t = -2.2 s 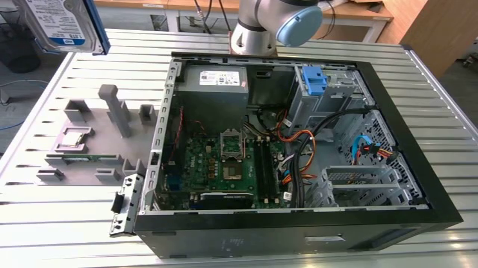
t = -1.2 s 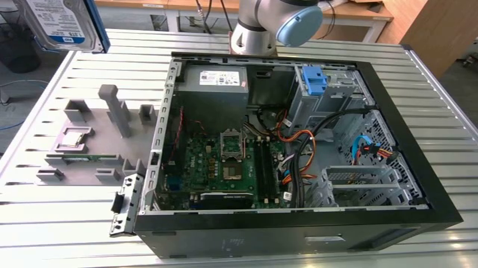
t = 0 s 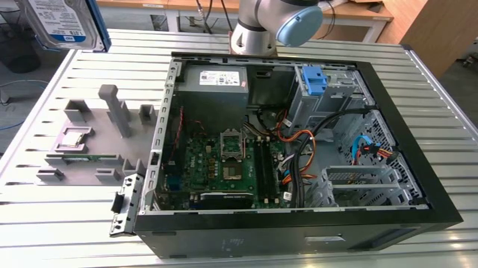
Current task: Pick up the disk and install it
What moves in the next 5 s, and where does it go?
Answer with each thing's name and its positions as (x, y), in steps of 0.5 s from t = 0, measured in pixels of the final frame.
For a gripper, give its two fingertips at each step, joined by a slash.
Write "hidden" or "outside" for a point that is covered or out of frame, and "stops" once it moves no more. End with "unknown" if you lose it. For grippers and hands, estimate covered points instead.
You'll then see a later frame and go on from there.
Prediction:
hard disk in blue caddy: (64, 21) (66, 21) (69, 21) (72, 21) (73, 21) (74, 21) (75, 21) (76, 21) (79, 21) (82, 21) (85, 21)

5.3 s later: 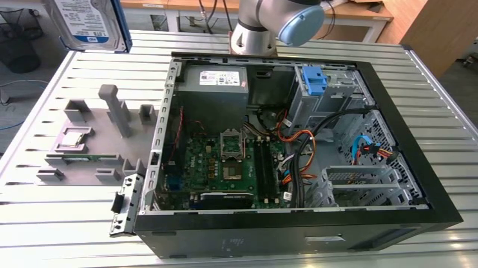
hard disk in blue caddy: (87, 21) (91, 21) (95, 21) (99, 21) (103, 21) (108, 21) (113, 21) (118, 22) (123, 22) (129, 22) (134, 22)

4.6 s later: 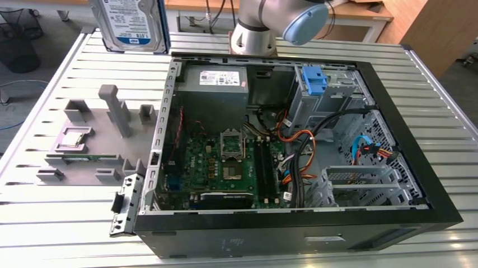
hard disk in blue caddy: (130, 22) (135, 22) (141, 22) (146, 22) (152, 22) (159, 22) (166, 22) stops

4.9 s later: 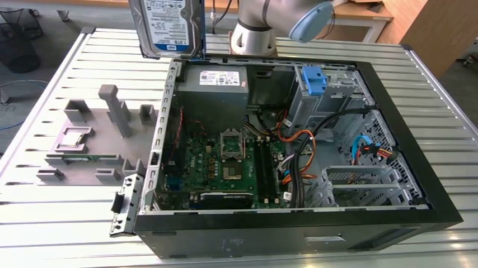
hard disk in blue caddy: (169, 24) (169, 24) (169, 25) (171, 25) (172, 25) (172, 25) (175, 25) (180, 25) (184, 25) (191, 25) (199, 25)

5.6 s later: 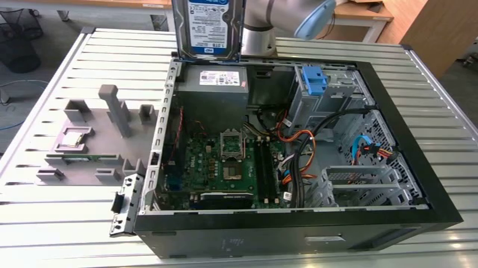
hard disk in blue caddy: (208, 25) (220, 26) (231, 26) (240, 26) (250, 26) (259, 27) (265, 27) (268, 30) (269, 33) (270, 36) (271, 38)

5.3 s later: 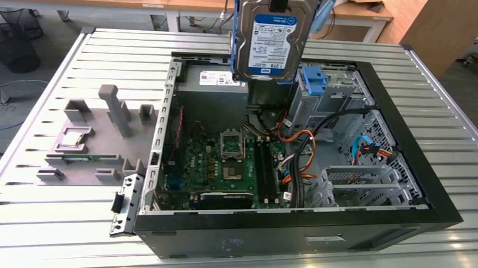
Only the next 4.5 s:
hard disk in blue caddy: (272, 40) (273, 44) (276, 50) (278, 55) (280, 61) (282, 65) (282, 65) (281, 63) (283, 67) (284, 70)
black robot gripper: (277, 11)/(276, 4) (279, 16)/(277, 9) (281, 23)/(279, 15) (283, 30)/(281, 21) (285, 36)/(283, 27) (286, 40)/(285, 31) (287, 41)/(285, 32) (286, 39)/(285, 31) (287, 44)/(286, 35) (288, 47)/(287, 37)

